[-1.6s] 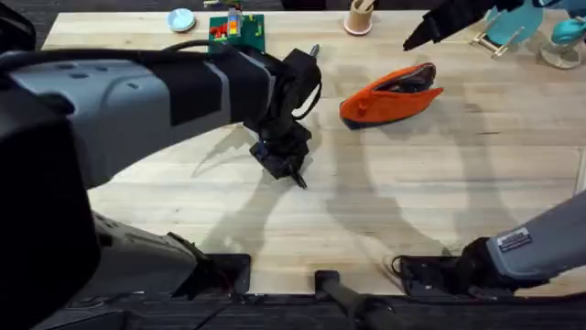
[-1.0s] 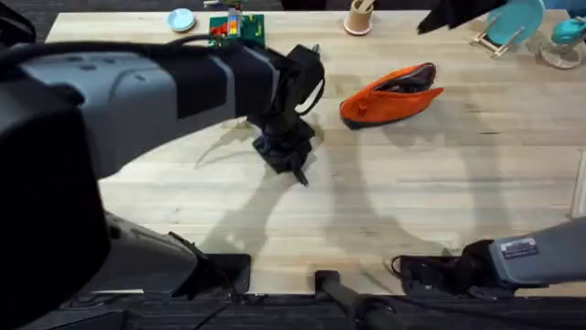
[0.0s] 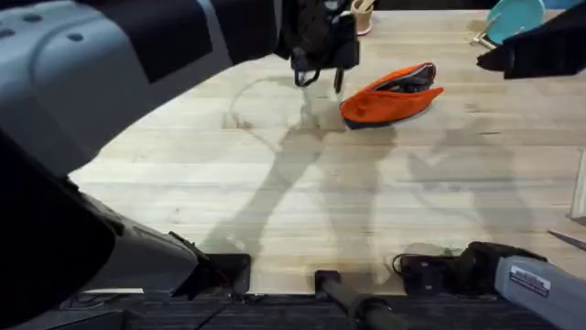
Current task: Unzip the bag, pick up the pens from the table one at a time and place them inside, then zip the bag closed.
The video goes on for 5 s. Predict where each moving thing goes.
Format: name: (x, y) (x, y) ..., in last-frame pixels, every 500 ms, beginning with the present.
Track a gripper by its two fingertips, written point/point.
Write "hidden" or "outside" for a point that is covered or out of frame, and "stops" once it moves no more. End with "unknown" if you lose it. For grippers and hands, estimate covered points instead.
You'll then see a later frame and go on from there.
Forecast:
black pen: (342, 65) (386, 47) (422, 37) (425, 62) (415, 77) (408, 82) (405, 88) stops
robot's left gripper: (338, 64)/(338, 64) (390, 37)/(390, 37) (419, 43)/(419, 44) (425, 66)/(425, 66) (398, 85)/(398, 85) (393, 88)/(393, 88) (384, 79)/(399, 98) (379, 74)/(404, 104) (382, 67)/(407, 97) (381, 25)/(412, 59) (349, 10)/(381, 39)
robot's right gripper: (484, 53)/(535, 28) (486, 58)/(538, 37) stops

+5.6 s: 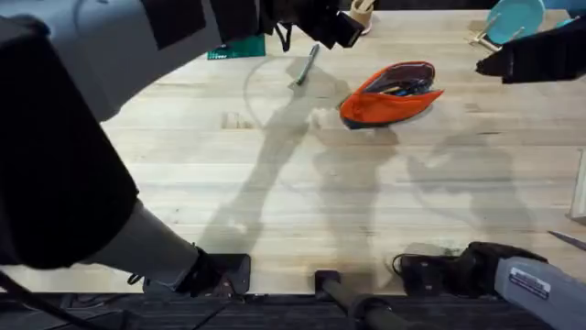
silver pen: (308, 64) (308, 64) (308, 64) (308, 64) (308, 64) (308, 64) (311, 66) (313, 52) (313, 30) (344, 30) (383, 36)
robot's left gripper: outside/(349, 25) (298, 18)/(332, 38) (293, 33)/(326, 50) (291, 51)/(321, 66) (290, 59)/(320, 73) (299, 64)/(314, 71) (307, 67)/(308, 67) (305, 64)/(306, 64) (306, 44)/(306, 44) (314, 16)/(314, 16) (361, 26)/(361, 26)
robot's right gripper: (484, 60)/(535, 40) (484, 60)/(535, 40) (484, 60)/(535, 40) (484, 60)/(535, 40) (484, 60)/(535, 41) (484, 60)/(535, 41) (484, 60)/(535, 41) (484, 60)/(535, 41) (484, 60)/(535, 41) (484, 60)/(535, 41) (502, 63)/(564, 38)

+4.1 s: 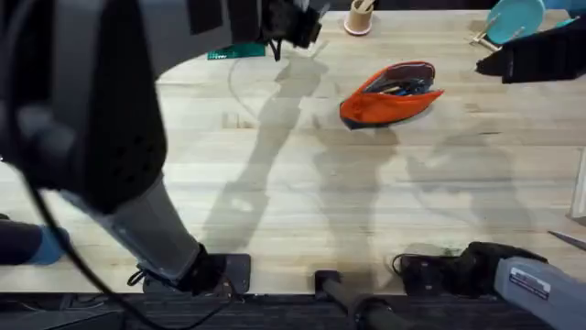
silver pen: (313, 26) (352, 31) (391, 37) (425, 40) (435, 40) (422, 60) (410, 80) (397, 87) (391, 86) stops
robot's left gripper: (307, 30)/(307, 30) (321, 18)/(321, 18) (369, 29)/(369, 29) (409, 48)/(409, 48) (421, 44)/(421, 44) (406, 73)/(406, 73) (397, 88)/(397, 88) (395, 89)/(395, 89) (382, 77)/(406, 105) (382, 76)/(406, 104) (382, 50)/(411, 80)
robot's right gripper: (484, 60)/(535, 41) (484, 60)/(535, 41) (511, 64)/(580, 38) (524, 70)/outside stops

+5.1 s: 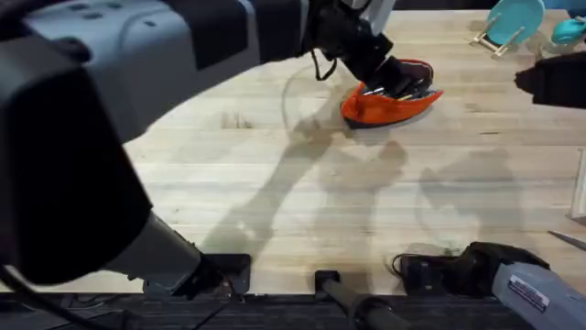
robot's left gripper: (377, 48)/(406, 78) (338, 61)/(371, 89) (317, 44)/(354, 76) (299, 36)/(338, 67) (285, 25)/(324, 58) (294, 29)/(323, 71) (292, 36)/(318, 77) (309, 65)/(328, 103) (319, 90)/(331, 128) (308, 84)/(319, 123) (308, 84)/(319, 123)
robot's right gripper: (524, 70)/outside (524, 70)/outside (524, 70)/outside (519, 68)/outside (513, 58)/(576, 49) (493, 50)/(542, 51) (483, 56)/(533, 55) (484, 53)/(535, 61) (485, 48)/(533, 65) (483, 45)/(528, 70) (427, 62)/(479, 84)

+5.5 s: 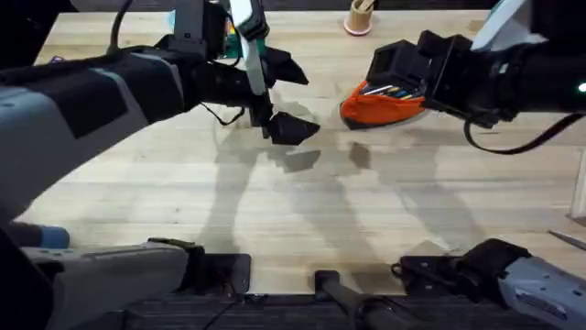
robot's right gripper: (377, 80)/(423, 100) (365, 89)/(409, 108) (343, 103)/(386, 117) (332, 106)/(374, 117) (328, 102)/(368, 113) (332, 101)/(370, 112) (344, 102)/(365, 109) (355, 107)/(355, 107) (355, 107)/(355, 107) (363, 85)/(363, 85) (368, 88)/(368, 88)

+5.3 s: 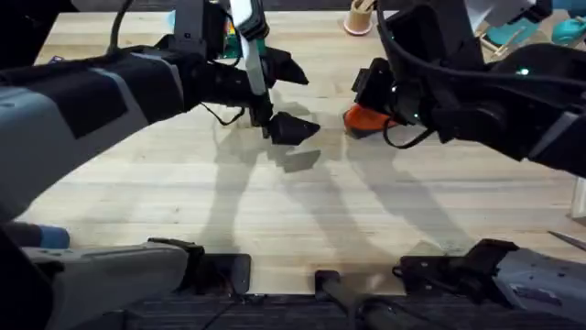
robot's left gripper: (308, 84)/(319, 123) (311, 84)/(321, 123) (324, 90)/(333, 130) (339, 96)/(353, 127) (346, 98)/(370, 124) (351, 94)/(376, 121) (360, 105)/(369, 115) (364, 108)/(364, 108) stops
robot's right gripper: (368, 88)/(368, 88) (367, 88)/(367, 88) (367, 88)/(367, 88) (369, 87)/(369, 87) (369, 87)/(369, 87) (369, 87)/(369, 87) (370, 87)/(370, 87) (370, 86)/(371, 86) (382, 82)/(382, 82) (400, 79)/(400, 79) (431, 75)/(431, 75)

